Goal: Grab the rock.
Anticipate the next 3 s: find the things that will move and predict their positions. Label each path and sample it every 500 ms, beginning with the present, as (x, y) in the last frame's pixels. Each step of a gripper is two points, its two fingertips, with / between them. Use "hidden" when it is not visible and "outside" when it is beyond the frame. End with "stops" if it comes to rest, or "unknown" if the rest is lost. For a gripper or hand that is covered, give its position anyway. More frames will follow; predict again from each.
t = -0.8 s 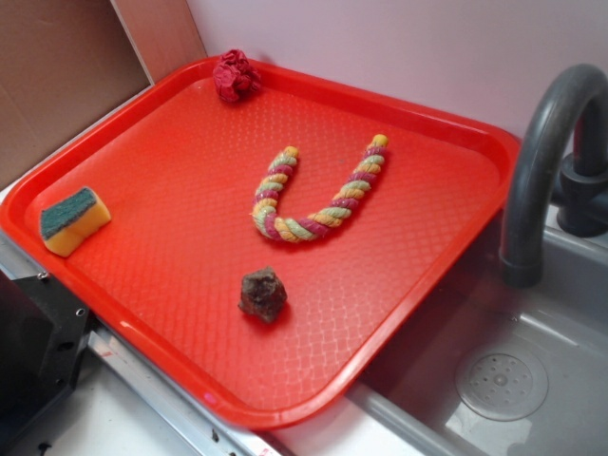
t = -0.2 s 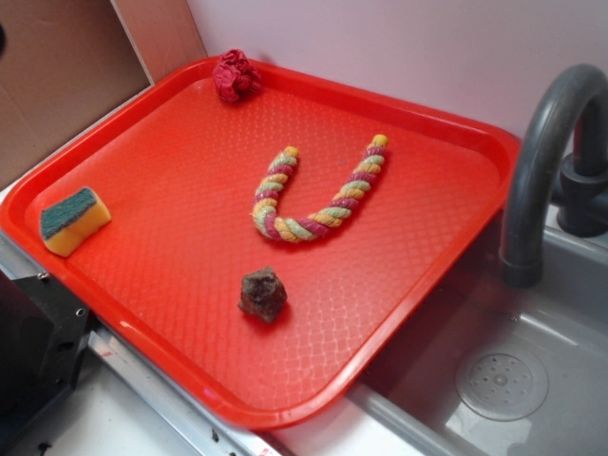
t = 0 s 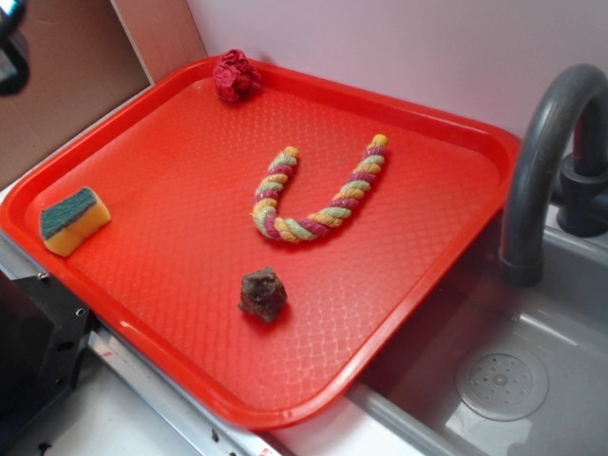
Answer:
brown rock: (263, 294) (263, 294) (263, 294) (263, 294) (263, 294) (253, 278) (195, 189)
robot's right gripper: (22, 26)/(31, 67) (156, 90)/(117, 154) (253, 170)/(203, 235) (290, 239)/(236, 302) (288, 270)/(237, 332) (292, 286)/(256, 331) (241, 217)/(220, 264)

